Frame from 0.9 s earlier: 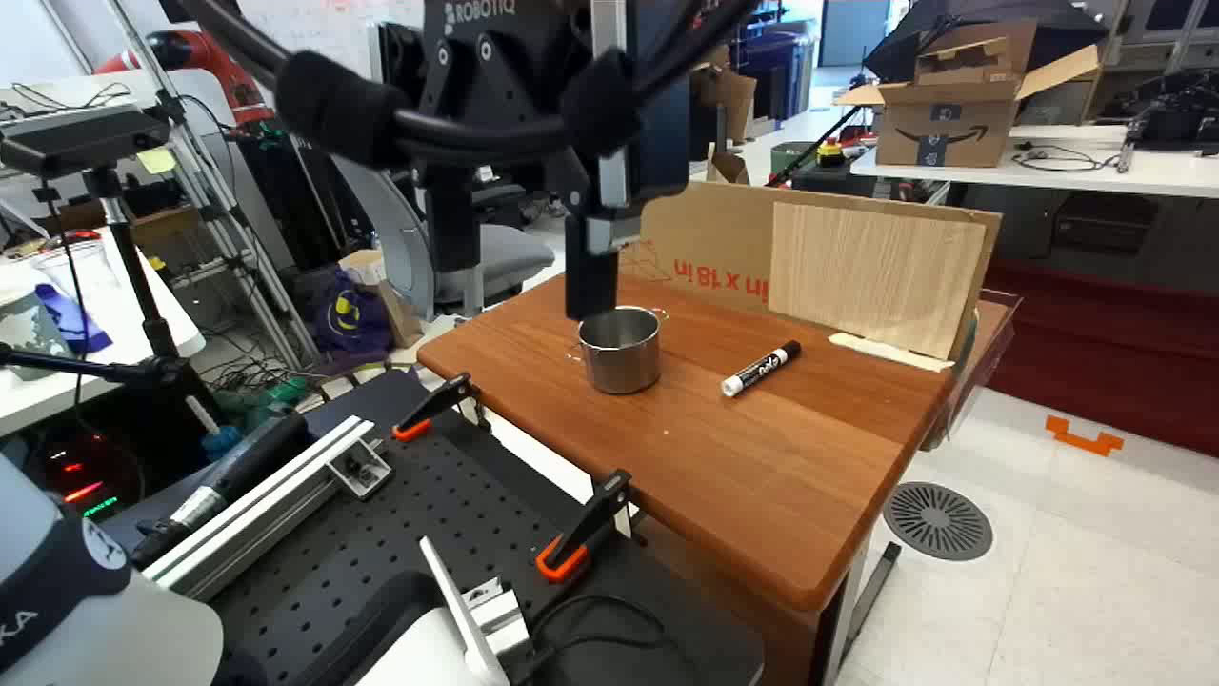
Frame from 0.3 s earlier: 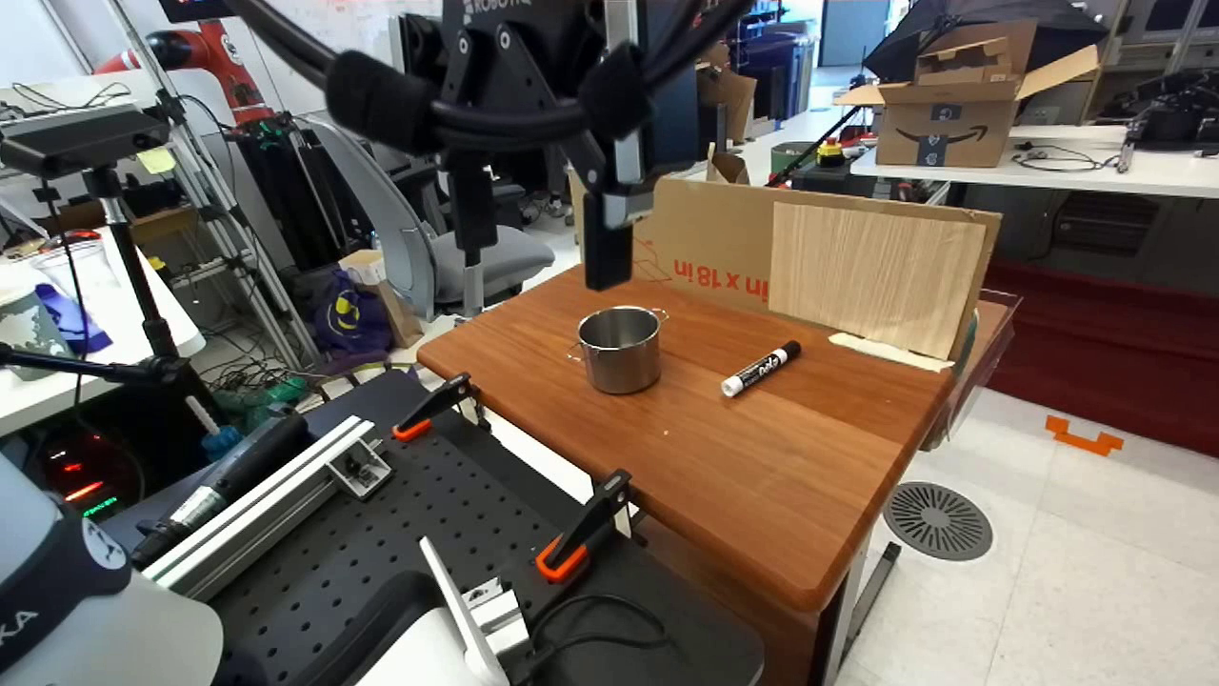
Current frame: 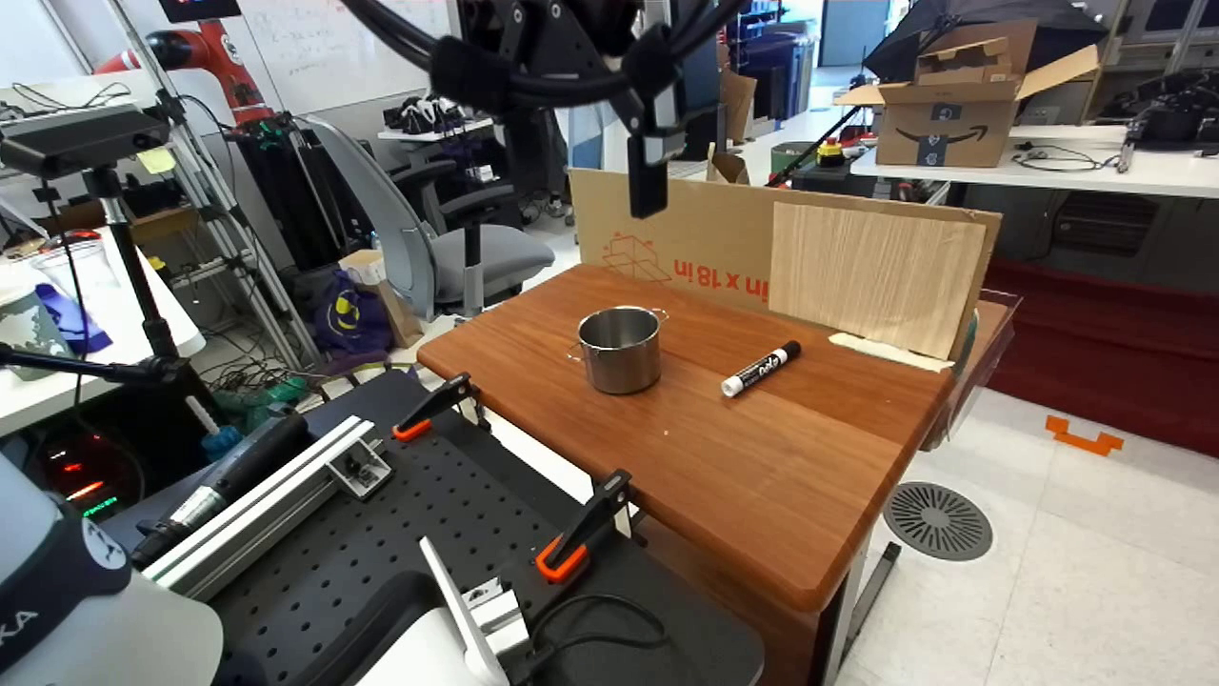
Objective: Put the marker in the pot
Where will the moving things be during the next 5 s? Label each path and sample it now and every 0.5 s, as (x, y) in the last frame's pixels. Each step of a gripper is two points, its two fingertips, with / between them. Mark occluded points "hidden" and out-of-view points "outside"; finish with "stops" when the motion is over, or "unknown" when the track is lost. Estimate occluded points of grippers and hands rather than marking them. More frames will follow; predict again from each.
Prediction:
black and white marker: (760, 368) (760, 368) (760, 368) (760, 368) (760, 368) (760, 368) (760, 368) (760, 366) (758, 351) (746, 323) (721, 302)
gripper: (647, 216)/(536, 196) (731, 170)/(635, 151) (792, 217)/(709, 189) (812, 269)/(743, 239) (816, 321)/(758, 290) (813, 358)/(759, 329) (807, 367)/(764, 345) (794, 359)/(782, 353) (795, 354)/(784, 348) (780, 300)/(769, 296) (748, 252)/(738, 248)

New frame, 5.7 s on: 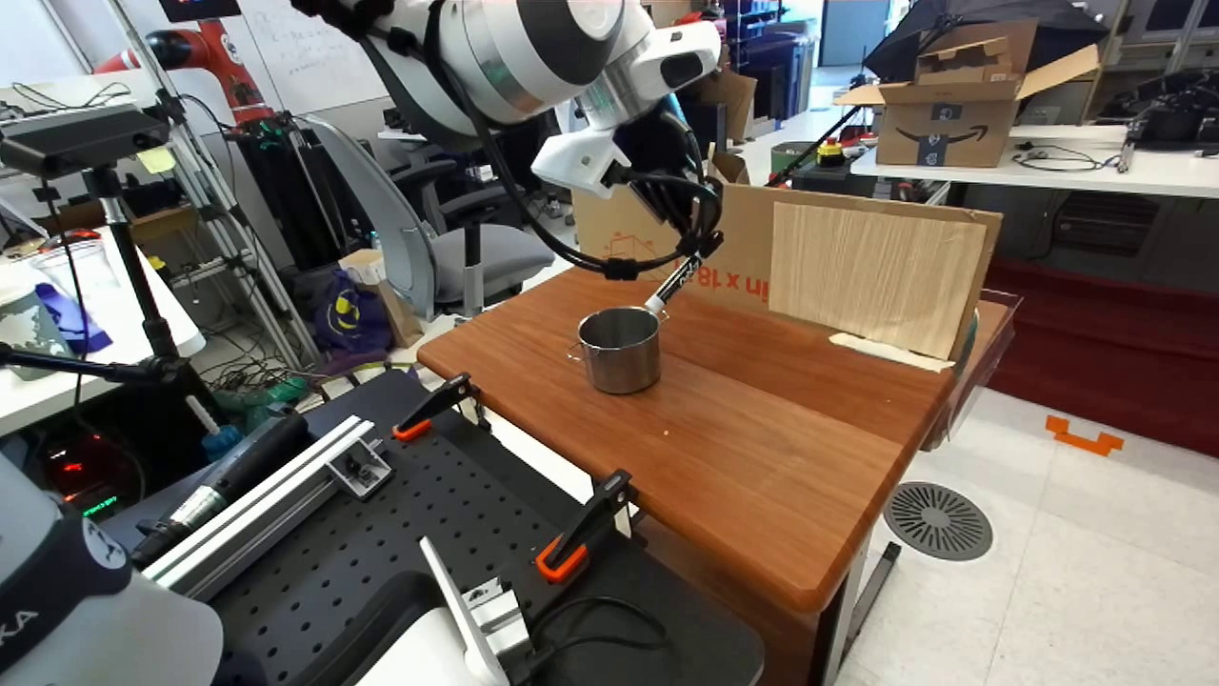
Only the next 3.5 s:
black and white marker: (684, 272) (663, 271) (645, 296) (634, 315) (633, 321) stops
gripper: (709, 251)/(699, 248) (686, 249)/(677, 247) (667, 277)/(658, 275) (658, 294)/(648, 292) (663, 296)/(631, 287) (666, 285)/(621, 273) (660, 242)/(614, 233) (650, 233)/(604, 227)

